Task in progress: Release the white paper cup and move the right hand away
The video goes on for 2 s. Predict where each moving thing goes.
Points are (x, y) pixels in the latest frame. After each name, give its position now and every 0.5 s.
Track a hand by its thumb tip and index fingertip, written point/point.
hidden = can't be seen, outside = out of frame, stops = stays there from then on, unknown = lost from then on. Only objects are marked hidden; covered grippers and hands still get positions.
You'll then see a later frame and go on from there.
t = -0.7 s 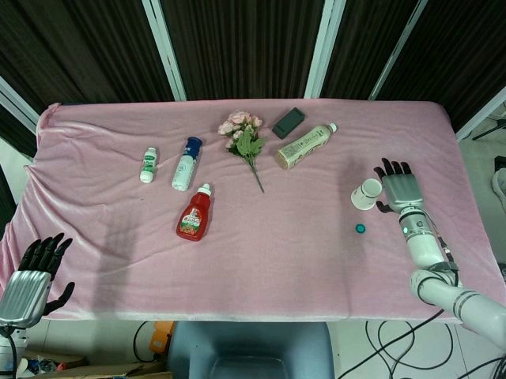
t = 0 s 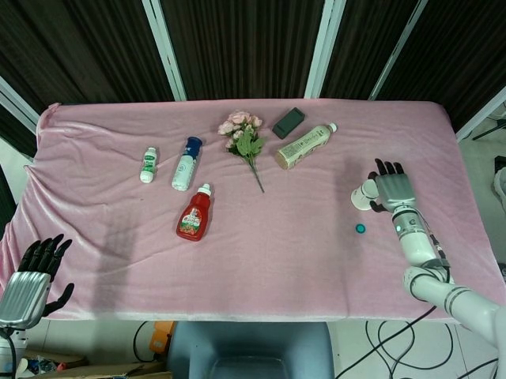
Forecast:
white paper cup: (366, 194) (362, 194) (364, 221) stops
right robot hand: (371, 202)/(369, 176) (369, 201)/(366, 177) (372, 226)/(365, 200) (379, 238)/(369, 194) (414, 258)/(420, 205)

